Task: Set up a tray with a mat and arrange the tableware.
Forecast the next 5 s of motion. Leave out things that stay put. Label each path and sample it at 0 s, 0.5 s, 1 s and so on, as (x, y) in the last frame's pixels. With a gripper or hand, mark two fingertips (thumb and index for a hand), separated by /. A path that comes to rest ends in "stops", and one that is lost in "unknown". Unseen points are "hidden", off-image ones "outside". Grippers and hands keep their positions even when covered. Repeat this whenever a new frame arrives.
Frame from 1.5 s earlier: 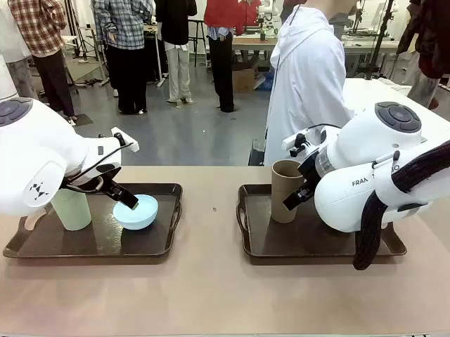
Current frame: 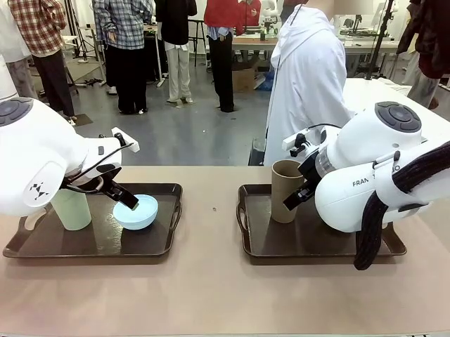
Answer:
beige cloth mat: hidden hidden hidden hidden hidden hidden (347, 124) (316, 127) (254, 128) (196, 125) (151, 126)
hand on the left: outside outside outside outside outside outside (333, 116)/(337, 124) (300, 118)/(301, 126) (238, 116)/(234, 123) (186, 111)/(178, 113) (148, 111)/(142, 109)
hand on the right: outside outside outside (373, 96)/(382, 94) (367, 99)/(376, 98) (358, 104)/(366, 104) (348, 108)/(357, 111) (322, 115)/(329, 118) (271, 122)/(276, 126) (215, 124)/(218, 129) (164, 129)/(165, 134)
robot's left gripper: (135, 207)/(112, 192) (128, 219)/(101, 202) (100, 239)/(69, 221) (98, 240)/(69, 222) (63, 192)/(47, 196) outside outside outside stops
robot's right gripper: (311, 190)/(287, 206) (330, 193)/(301, 207) (345, 226)/(308, 239) (346, 220)/(310, 231) (395, 188)/(365, 172) (448, 195)/(434, 164) outside outside stops

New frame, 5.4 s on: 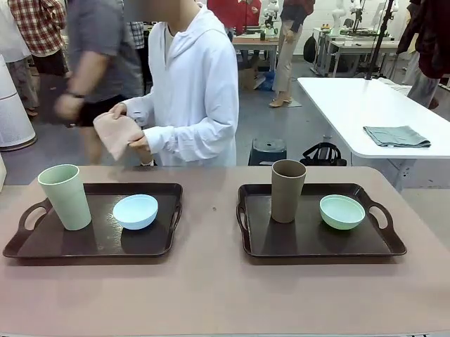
beige cloth mat: (117, 133) (99, 139) (96, 146) (111, 148) (106, 152) (106, 152) (111, 149) (113, 145) (115, 142) (117, 138) (126, 142)
hand on the left: (115, 117)/(110, 115) (97, 124)/(89, 121) (85, 131)/(75, 129) (94, 135)/(82, 135) (88, 140)/(75, 141) (87, 140)/(74, 142) (93, 137)/(80, 138) (98, 129)/(85, 130) (103, 120)/(88, 122) (108, 111)/(92, 113) (119, 109)/(110, 114)
hand on the right: (129, 140)/(130, 145) (116, 143)/(117, 147) (119, 143)/(122, 148) (141, 140)/(145, 147) (138, 143)/(143, 150) (138, 142)/(142, 149) (142, 137)/(146, 144) (147, 136)/(149, 144) (151, 137)/(151, 144) (155, 137)/(153, 145) (136, 112)/(133, 123)
robot's right gripper: outside outside outside outside outside outside outside outside (419, 164)/(392, 135) (348, 131)/(311, 107) (339, 127)/(303, 103)

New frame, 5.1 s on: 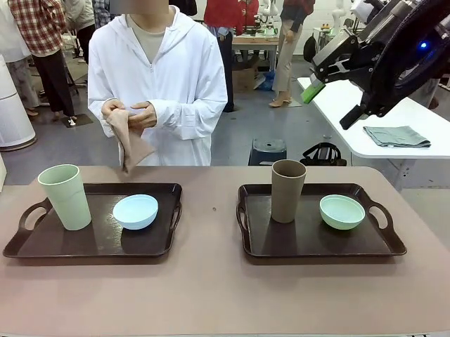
beige cloth mat: (129, 143) (129, 140) (131, 144) (134, 149) (134, 152) (129, 149) (124, 142) (119, 132) (114, 128) (113, 131) (119, 136)
hand on the left: (122, 108)/(114, 114) (131, 112)/(129, 117) (132, 116)/(129, 121) (133, 120)/(129, 126) (121, 124)/(116, 128) (94, 119)/(88, 123) (73, 111)/(68, 116) (69, 90)/(62, 92) (79, 70)/(75, 76) (94, 71)/(91, 78) (113, 84)/(109, 90)
hand on the right: (131, 107)/(129, 118) (134, 108)/(140, 115) (139, 113)/(143, 119) (143, 118)/(146, 123) (151, 123)/(154, 128) (181, 126)/(184, 131) (193, 126)/(195, 133) (189, 133)/(191, 139) (179, 141)/(180, 146) (172, 141)/(173, 146) outside
robot's left gripper: outside (12, 135)/(14, 111) (18, 170)/(36, 147) (7, 173)/(29, 150) (8, 169)/(29, 147) (18, 177)/(40, 156) (22, 190)/(42, 172) (22, 191)/(42, 172) (31, 202)/(51, 184) (43, 209)/(61, 191) (51, 212)/(69, 194)
robot's right gripper: (341, 126)/(304, 102) (294, 141)/(253, 130) (248, 156)/(209, 153) (239, 157)/(201, 155) (238, 160)/(200, 159) (207, 171)/(170, 175) (191, 180)/(155, 187) (190, 181)/(155, 187) (180, 189)/(145, 193) (174, 194)/(139, 197) (171, 199)/(138, 201)

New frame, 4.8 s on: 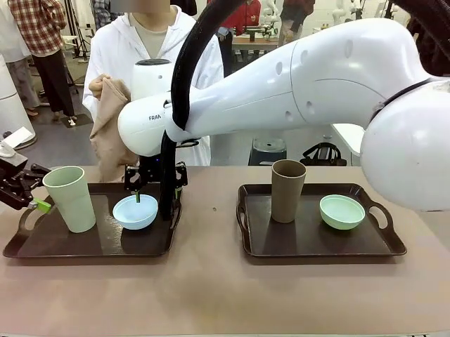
light green cup: (71, 198) (72, 200) (74, 199) (76, 198) (76, 197) (77, 196) (77, 196) (45, 164) (22, 139) (13, 129) (13, 129)
light blue bowl: (135, 211) (135, 211) (135, 211) (135, 211) (135, 211) (133, 212) (128, 213) (128, 179) (128, 154) (129, 144) (128, 144)
beige cloth mat: (116, 135) (122, 139) (124, 143) (125, 147) (127, 151) (129, 153) (129, 153) (127, 153) (125, 140) (121, 121) (110, 157)
hand on the left: (108, 78)/(103, 85) (122, 93)/(117, 98) (126, 101)/(120, 105) (127, 106)/(121, 111) (130, 108)/(126, 116) (127, 109)/(122, 118) (129, 112)/(125, 121) (101, 119)/(98, 126) (73, 101)/(69, 109) (46, 65)/(40, 77) (27, 114)/(23, 130)
hand on the right: outside (124, 92)/(127, 97) outside outside outside outside outside outside (185, 106)/(187, 114) (194, 82)/(195, 90) (177, 135)/(178, 144)
robot's left gripper: (50, 210)/(67, 192) (54, 216)/(72, 198) (68, 211)/(83, 193) (68, 212)/(83, 194) (74, 217)/(88, 199) (87, 213)/(90, 209) (84, 214)/(89, 206) (69, 205)/(81, 191) (7, 152)/(24, 136) (10, 156)/(27, 141) (10, 156)/(28, 141)
robot's right gripper: (173, 198)/(140, 200) (169, 199)/(136, 201) (168, 202)/(135, 202) (168, 202)/(135, 203) (162, 215)/(138, 216) (153, 215)/(146, 215) (151, 213)/(148, 213) (150, 196)/(149, 196) (159, 143)/(157, 143) stops

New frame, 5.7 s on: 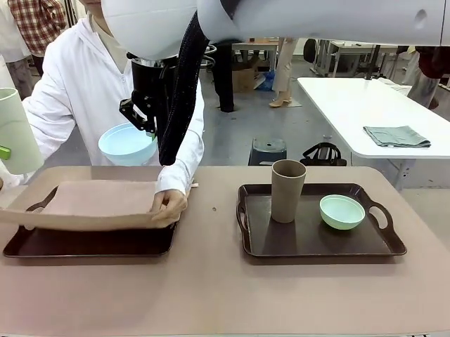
light green cup: (13, 131) (13, 131) (13, 131) (13, 131) (13, 131) (34, 156) (52, 176) (57, 179) (69, 189) (73, 192) (75, 191)
light blue bowl: (127, 144) (127, 144) (127, 144) (127, 144) (127, 144) (130, 166) (133, 180) (132, 183) (129, 193) (130, 199) (130, 204)
beige cloth mat: (95, 206) (91, 234) stops
hand on the left: (2, 184)/(0, 204) (20, 191)/(14, 211) (64, 179)/(55, 185) (89, 170)/(82, 174) (112, 165)/(107, 167) outside outside outside outside outside outside
hand on the right: (154, 211)/(153, 219) (172, 206)/(184, 221) (179, 183)/(188, 190) (189, 170)/(194, 176) (205, 164)/(209, 168) outside outside outside outside outside (248, 164)/(252, 168)
robot's left gripper: (10, 156)/(28, 141) (10, 156)/(28, 141) (10, 156)/(28, 141) (10, 156)/(28, 141) (10, 156)/(28, 141) (35, 182)/(53, 166) (53, 198)/(68, 183) (56, 201)/(71, 186) (70, 214)/(85, 197) (77, 215)/(89, 197) (78, 213)/(90, 195)
robot's right gripper: (158, 145)/(156, 145) (158, 145)/(156, 145) (158, 145)/(156, 145) (158, 145)/(156, 145) (158, 145)/(156, 145) (158, 169)/(156, 169) (157, 178)/(155, 178) (157, 182)/(155, 182) (151, 195)/(150, 195) (152, 202)/(151, 202) (152, 206)/(151, 206)

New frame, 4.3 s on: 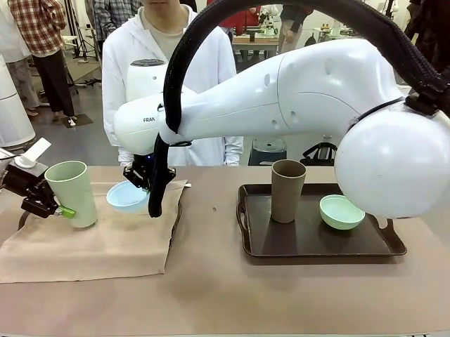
light blue bowl: (129, 196) (130, 204) stops
teal cloth mat: hidden hidden hidden hidden hidden (397, 137) (397, 137) (397, 137) (392, 137) (377, 139) (349, 139)
hand on the left: outside outside outside outside outside (376, 139)/(379, 141) (388, 138)/(390, 142) (401, 136)/(404, 143) (389, 136)/(393, 140) (364, 131)/(368, 139) (333, 129)/(335, 137)
hand on the right: outside (248, 164)/(252, 168) outside outside outside (359, 115)/(367, 114) (367, 118)/(375, 118) (379, 123)/(386, 124) (382, 125)/(388, 127) (375, 124)/(382, 127) (354, 125)/(361, 126)
robot's left gripper: (75, 216)/(88, 198) (78, 214)/(90, 196) (78, 213)/(90, 195) (77, 218)/(90, 197) (73, 218)/(86, 197) (47, 221)/(61, 203) (45, 191)/(37, 176) (74, 157)/(48, 145) (82, 154)/(55, 143) stops
robot's right gripper: (151, 198)/(150, 198) (152, 205)/(151, 205) (152, 207)/(151, 207) (165, 205)/(138, 205) (163, 199)/(139, 199) (170, 186)/(145, 186) (202, 169)/(174, 172) (249, 164)/(217, 167) (255, 162)/(222, 165) stops

